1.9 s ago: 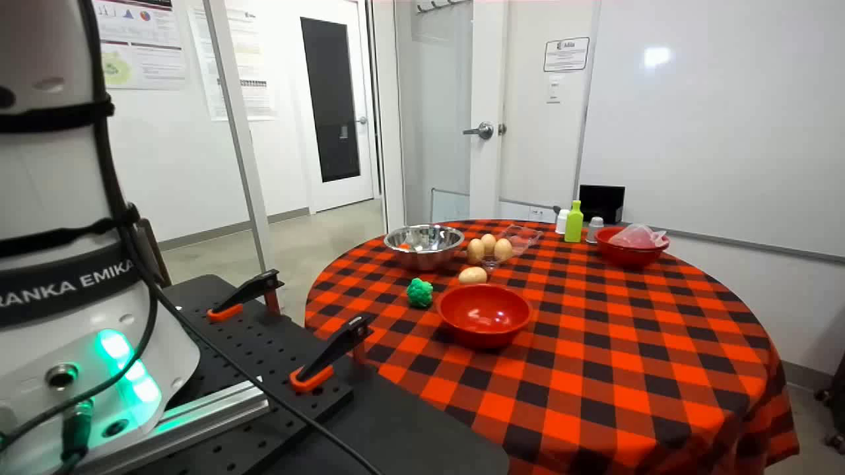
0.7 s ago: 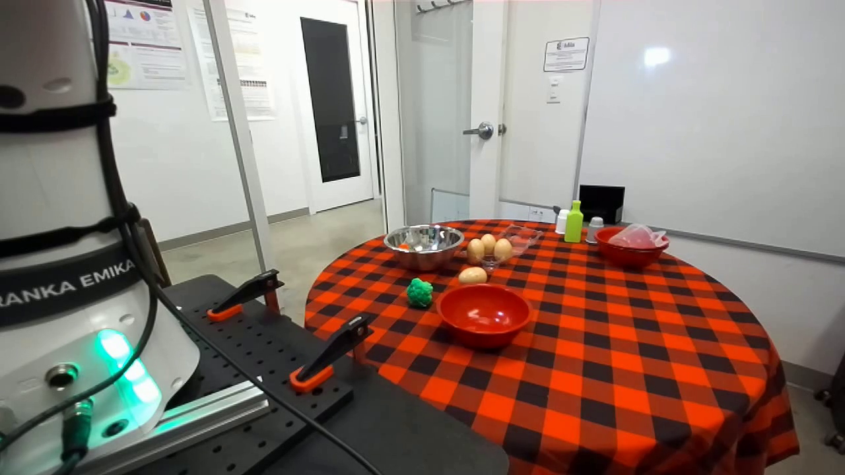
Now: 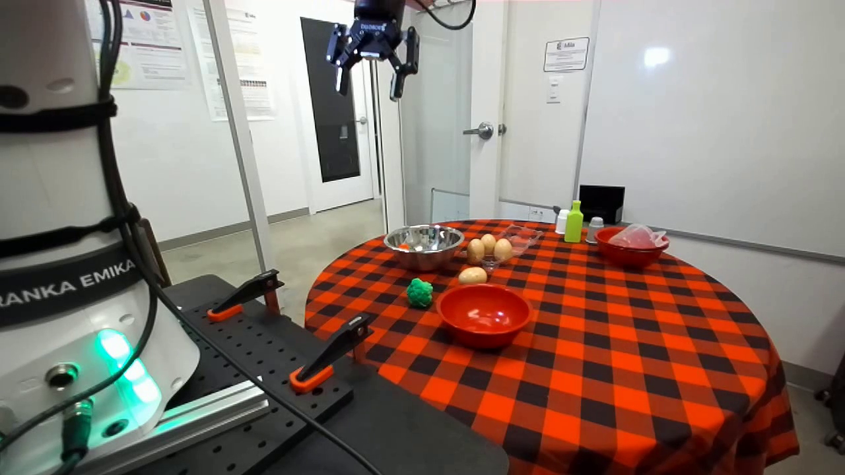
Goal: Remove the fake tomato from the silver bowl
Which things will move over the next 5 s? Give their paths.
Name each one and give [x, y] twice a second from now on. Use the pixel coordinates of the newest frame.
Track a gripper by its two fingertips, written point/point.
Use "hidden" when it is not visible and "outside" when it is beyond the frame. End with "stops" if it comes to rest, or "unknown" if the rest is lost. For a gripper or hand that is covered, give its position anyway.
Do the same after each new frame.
gripper: [395, 101]/[347, 97] [401, 145]/[360, 143] [417, 172]/[381, 175] [435, 191]/[402, 193] [437, 209]/[406, 207] [436, 225]/[408, 220] [432, 234]/[405, 228] [429, 240]/[403, 234] [428, 244]/[401, 238] [427, 250]/[400, 244] [428, 253]/[402, 247]

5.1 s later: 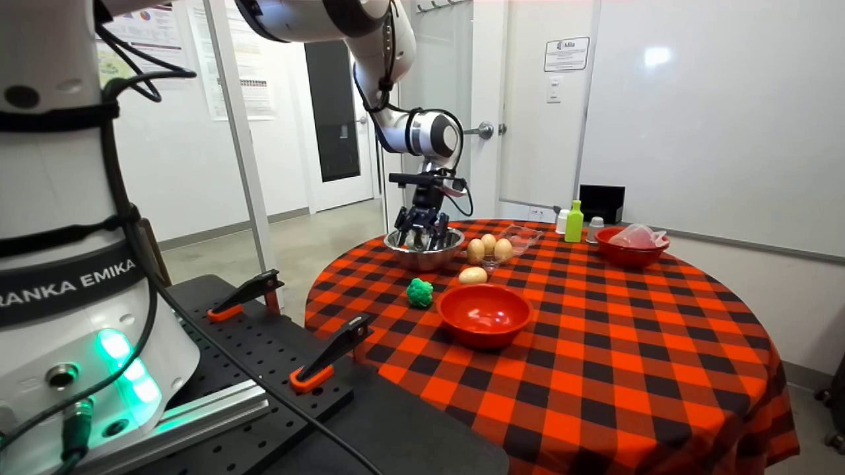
red fake tomato: hidden hidden hidden hidden hidden [402, 210] [379, 222] [367, 244] [366, 258] [372, 272] [380, 279]
gripper: [429, 253]/[402, 248] [428, 256]/[401, 251] [421, 262]/[402, 258] [421, 260]/[404, 257] [429, 229]/[411, 226] [414, 208]/[394, 205] [389, 225]/[368, 222] [378, 245]/[357, 242] [376, 262]/[354, 258] [382, 277]/[361, 274] [391, 281]/[366, 276]

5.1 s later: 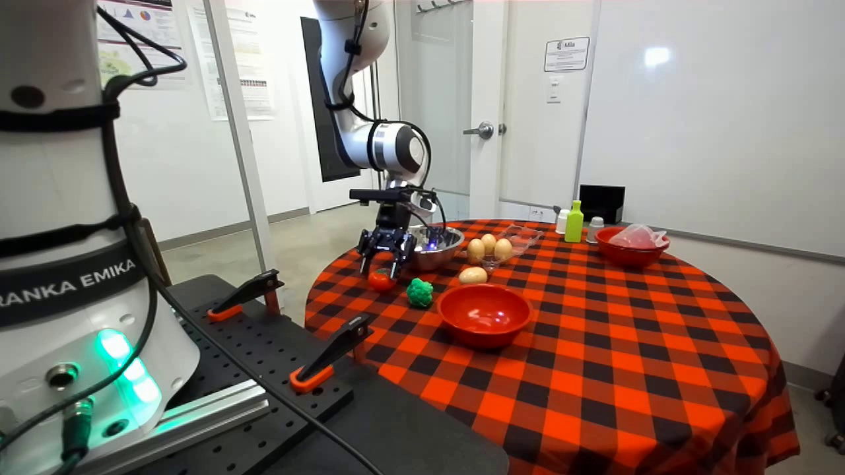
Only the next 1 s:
gripper: [393, 280]/[366, 276] [401, 273]/[369, 269] [395, 241]/[362, 238]

